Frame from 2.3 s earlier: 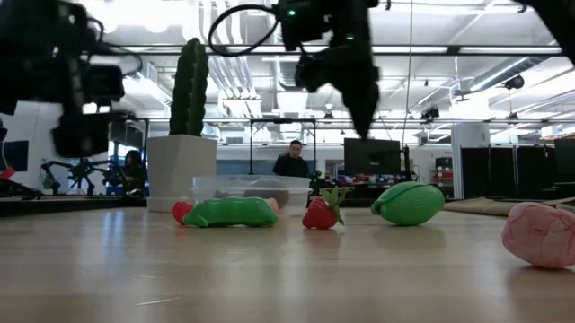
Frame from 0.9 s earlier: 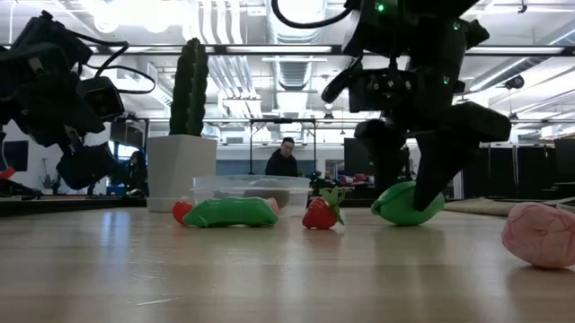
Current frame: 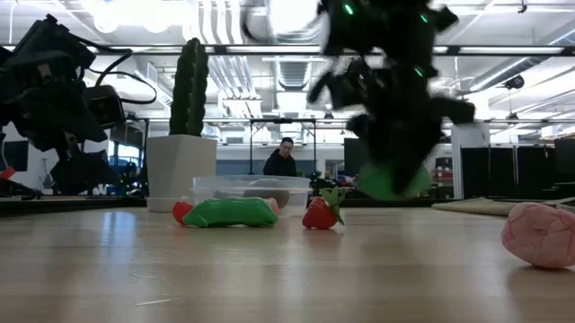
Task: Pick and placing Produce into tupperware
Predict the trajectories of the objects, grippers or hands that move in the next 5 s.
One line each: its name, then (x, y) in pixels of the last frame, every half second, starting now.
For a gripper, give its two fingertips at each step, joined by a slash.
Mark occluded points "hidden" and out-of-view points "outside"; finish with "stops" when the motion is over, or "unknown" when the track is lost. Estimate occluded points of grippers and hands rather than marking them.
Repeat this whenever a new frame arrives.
round green toy vegetable: (394, 180) (291, 158) (270, 173) (273, 191) stops
left gripper: (108, 138)/(102, 135) (108, 138)/(102, 135) (108, 138)/(102, 135) (108, 138)/(102, 135) (110, 133)/(104, 130) (111, 128)/(106, 126) (111, 128)/(106, 126) (111, 130)/(106, 128) (111, 141)/(105, 138) (109, 151)/(104, 149) (109, 156)/(103, 153)
right gripper: (399, 193)/(383, 182) (287, 166)/(297, 161) (266, 177)/(282, 174) (276, 148)/(284, 143) outside outside (537, 130)/(556, 125) outside outside outside outside

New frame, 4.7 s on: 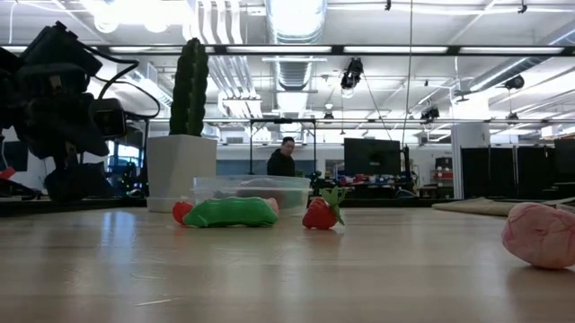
small reddish toy fruit: hidden hidden hidden hidden hidden (454, 9) (350, 73) (268, 148) hidden hidden hidden
left gripper: (109, 155)/(103, 153) (109, 156)/(103, 153) (109, 156)/(103, 153) (112, 152)/(107, 149) (116, 147)/(110, 144) (127, 142)/(122, 139) (140, 143)/(135, 139) stops
right gripper: outside outside outside outside outside (440, 13)/(462, 26) (341, 73)/(357, 85) (261, 151)/(276, 157) (240, 149)/(261, 157) (346, 115)/(353, 112) (450, 118)/(456, 113)

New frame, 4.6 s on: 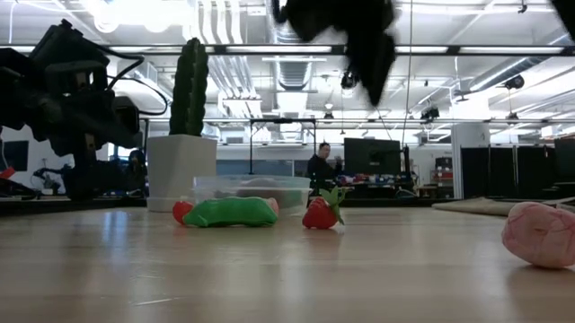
wrinkled pink toy produce: (542, 235) (542, 235) (542, 235) (542, 235) (542, 235) (523, 223) (431, 162) (339, 100) hidden hidden hidden
right gripper: (374, 108)/(377, 101) (469, 121)/(476, 116) (564, 135)/(573, 130) (545, 178)/(570, 170) (526, 221)/(565, 209) (493, 242)/(542, 229) (408, 176)/(443, 172) (323, 109)/(344, 115) (309, 115)/(331, 122) (295, 121)/(318, 128) (294, 143)/(317, 147)

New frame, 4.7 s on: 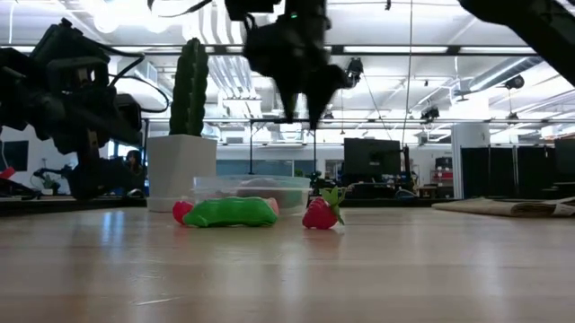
left gripper: (142, 143)/(137, 137) (143, 139)/(139, 134) (145, 135)/(140, 130) (146, 131)/(142, 127) stops
right gripper: (289, 123)/(313, 131) (297, 156)/(319, 157) (305, 189)/(326, 184) (314, 223)/(332, 210) (277, 190)/(298, 188) (240, 157)/(264, 165) (242, 139)/(262, 150) (238, 159)/(251, 165) (228, 188)/(239, 186) (228, 208)/(240, 201) (228, 229)/(241, 216)

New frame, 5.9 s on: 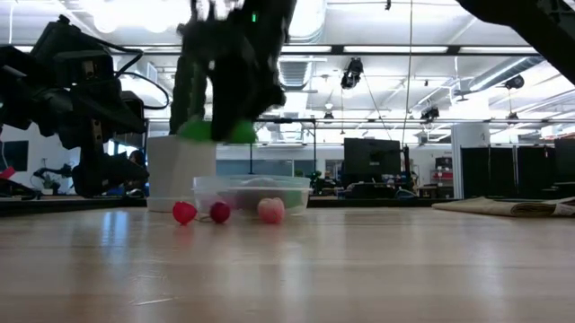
green toy cucumber: (217, 131) (229, 158) (240, 186) (244, 196) stops
small pink toy peach: (271, 211) (271, 211) (271, 211) (271, 211) (271, 211) (271, 211) (271, 211) (271, 211) (273, 210) (258, 198) (233, 180)
left gripper: (148, 129)/(144, 125) (148, 129)/(144, 125) (148, 129)/(144, 125) (148, 129)/(144, 125) (150, 125)/(146, 120) (154, 117)/(149, 113) stops
right gripper: (218, 141)/(231, 136) (238, 142)/(251, 140) (257, 144)/(272, 144) (269, 158)/(292, 159) (264, 180)/(298, 182) (254, 193)/(289, 194) (252, 211)/(287, 210) (256, 221)/(289, 220) (258, 221)/(286, 214) (246, 199)/(270, 195) (224, 164)/(247, 169)

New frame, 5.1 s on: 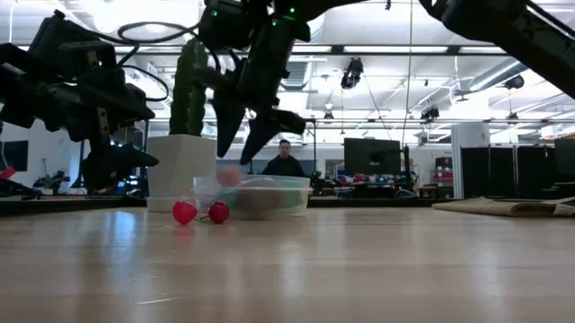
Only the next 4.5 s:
small pink toy peach: (228, 177) (228, 186) (227, 188) (227, 188) hidden hidden hidden hidden hidden (226, 196)
dark red toy cherry: (219, 213) (219, 213) (219, 213) (219, 213) (219, 213) (216, 213) (220, 213) (216, 184) (210, 149) (206, 127)
left gripper: (154, 118)/(148, 114) (148, 119)/(142, 115) (125, 146)/(120, 143) (112, 169)/(107, 165) (111, 173)/(106, 170) stops
right gripper: (220, 157)/(243, 164) (228, 153)/(246, 158) (234, 168)/(243, 167) (226, 187)/(234, 185) (214, 199)/(223, 199) (215, 219)/(225, 213) (211, 221)/(228, 211) (205, 191)/(223, 182) (199, 154)/(216, 148) (195, 132)/(212, 127)

